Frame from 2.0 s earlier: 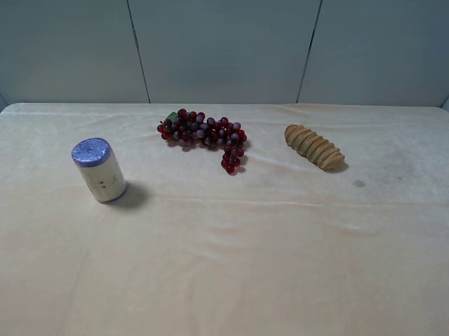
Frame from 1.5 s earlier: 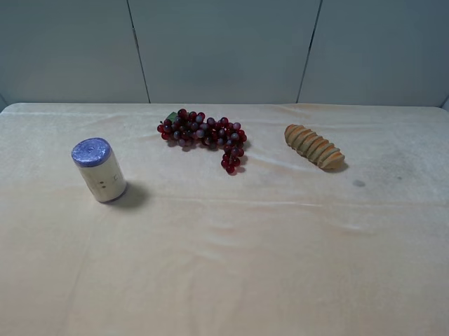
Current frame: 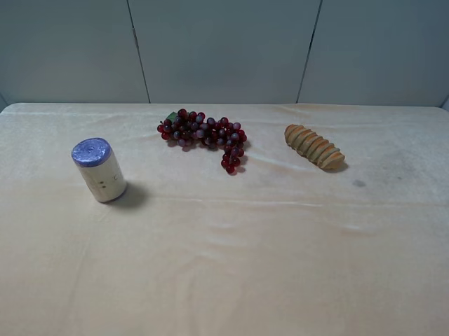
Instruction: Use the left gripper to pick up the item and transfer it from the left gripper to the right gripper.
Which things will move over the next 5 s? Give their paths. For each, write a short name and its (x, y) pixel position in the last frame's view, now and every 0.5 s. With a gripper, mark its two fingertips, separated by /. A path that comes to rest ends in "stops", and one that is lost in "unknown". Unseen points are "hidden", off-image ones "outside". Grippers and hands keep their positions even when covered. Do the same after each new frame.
purple roll with white label: (100, 171) (100, 171) (100, 171) (100, 171) (100, 171) (97, 169) (103, 128) (148, 103) (207, 113) (264, 141) (278, 136)
left gripper: outside outside (12, 122)/(41, 134) (41, 152)/(99, 162) (61, 161)/(113, 170) (74, 165)/(110, 171) (81, 124)/(114, 124) (127, 103)/(154, 89) (181, 109)/(213, 96) (232, 138)/(268, 126) (245, 137)/(282, 118)
right gripper: outside outside outside outside outside outside outside outside (422, 156)/(448, 109) (359, 175)/(408, 127) (291, 177)/(332, 127)

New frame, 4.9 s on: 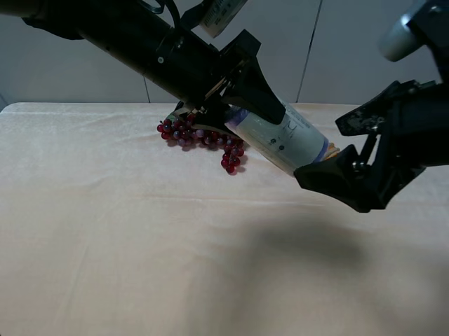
purple roll with white label: (278, 136) (278, 136) (277, 135) (278, 135) (278, 134) (278, 133) (278, 133) (279, 136) (279, 137) (280, 153) (281, 173)
left gripper: (245, 137)/(282, 118) (245, 137)/(283, 118) (245, 137)/(283, 118) (239, 135)/(294, 108) (152, 101)/(207, 73) (47, 60)/(95, 32) outside outside outside outside outside
right gripper: (297, 178)/(337, 127) (263, 174)/(302, 124) (259, 162)/(288, 126) (261, 162)/(287, 130) (261, 164)/(287, 132) (262, 166)/(287, 133) (262, 168)/(287, 135) (262, 170)/(288, 137) (262, 171)/(288, 138) (264, 184)/(288, 153) (265, 201)/(288, 171)

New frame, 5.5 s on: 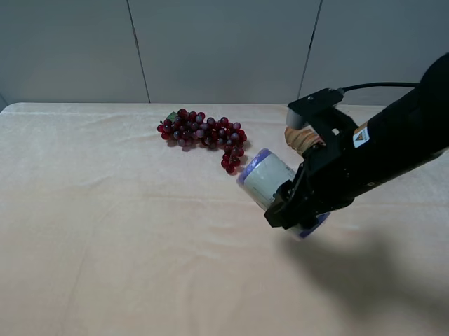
purple roll with white label: (283, 194) (283, 207) (283, 215) (282, 217) (279, 217) stops
right gripper: (267, 219)/(288, 190) (269, 229)/(288, 202) (269, 235)/(288, 210) (269, 230)/(289, 205) (269, 218)/(291, 192) (286, 191)/(313, 159) (390, 222)/(430, 182) outside outside outside outside

